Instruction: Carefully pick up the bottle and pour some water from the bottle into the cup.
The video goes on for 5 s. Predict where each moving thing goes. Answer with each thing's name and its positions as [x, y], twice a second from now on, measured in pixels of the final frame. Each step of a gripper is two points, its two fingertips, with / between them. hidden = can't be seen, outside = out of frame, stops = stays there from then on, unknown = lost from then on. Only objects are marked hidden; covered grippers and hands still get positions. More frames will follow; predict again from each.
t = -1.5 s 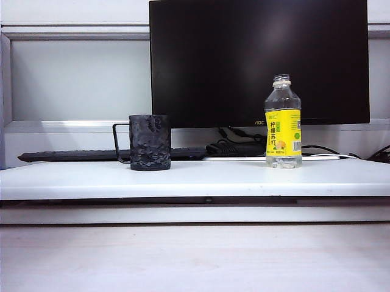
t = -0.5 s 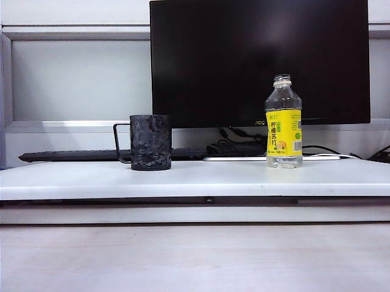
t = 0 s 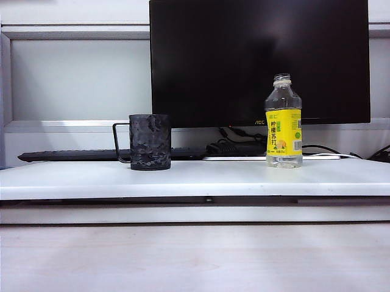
clear bottle with yellow label: [283, 124] [283, 124] [283, 124] [283, 124] [282, 124] [279, 124] [268, 124] [261, 124] [257, 124] [257, 124] [256, 116]
robot's left gripper: [52, 0]/outside [116, 52]/[150, 27] [106, 53]/[143, 34] [107, 57]/[143, 40] [107, 60]/[144, 43] [106, 66]/[143, 49] [104, 67]/[142, 50] [98, 72]/[137, 59] [98, 74]/[137, 61] [97, 78]/[136, 66] [96, 80]/[135, 68]
robot's right gripper: outside [276, 57]/[309, 66] [275, 96]/[306, 102] [271, 122]/[303, 127] [271, 119]/[304, 121] [278, 128]/[298, 129] [266, 121]/[296, 124] [253, 117]/[283, 120] [247, 123]/[278, 123] [245, 132]/[276, 132] [251, 128]/[264, 128]

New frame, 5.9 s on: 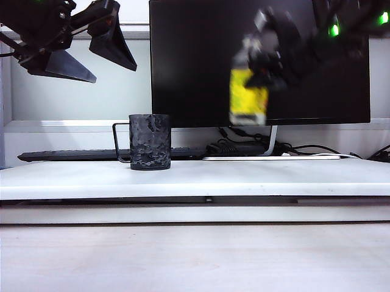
clear bottle with yellow label: [249, 82] [229, 94] [218, 89] [212, 84] [211, 93] [201, 96] [195, 104] [195, 102] [194, 97] [192, 94] [192, 93]
robot's left gripper: [96, 80]/[135, 68] [93, 82]/[133, 71] [92, 76]/[131, 64] [92, 75]/[131, 64] [100, 74]/[138, 60] [101, 73]/[139, 59] [100, 75]/[138, 60] [100, 77]/[138, 62] [98, 82]/[137, 68] stops
robot's right gripper: [242, 84]/[251, 85] [219, 101]/[227, 97] [216, 101]/[224, 96] [208, 84]/[215, 78] [210, 105]/[216, 97] [195, 96]/[200, 86] [194, 112]/[197, 100] [198, 108]/[198, 96] [197, 109]/[196, 96] [196, 99]/[194, 86] [196, 98]/[194, 85]

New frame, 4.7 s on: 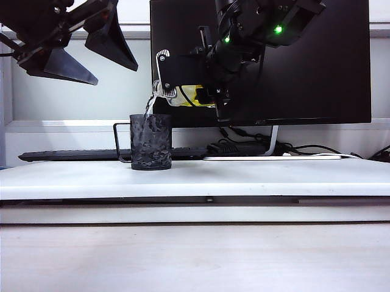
clear bottle with yellow label: [192, 94] [192, 93] [192, 92] [192, 92] [192, 91] [194, 88] [203, 75] [228, 69] [257, 88] [271, 112] [274, 124]
robot's right gripper: [196, 98]/[194, 86] [196, 98]/[194, 85] [196, 98]/[194, 85] [196, 98]/[194, 85] [197, 97]/[194, 84] [196, 96]/[196, 83] [201, 87]/[208, 76] [232, 51]/[244, 44] [261, 78]/[272, 75] [267, 125]/[279, 123] [272, 131]/[284, 131]

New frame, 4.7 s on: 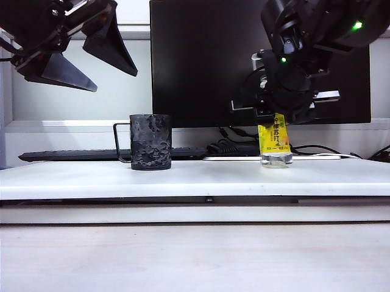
robot's left gripper: [97, 89]/[136, 74] [97, 90]/[136, 75] [98, 90]/[136, 75] [97, 91]/[136, 75] [97, 91]/[136, 75] [85, 41]/[123, 20] outside outside outside outside outside
robot's right gripper: [268, 127]/[281, 126] [272, 132]/[285, 132] [266, 132]/[291, 132] [260, 151]/[306, 148] [260, 148]/[307, 145] [268, 69]/[316, 67] outside outside [362, 22]/outside [383, 71]/outside outside

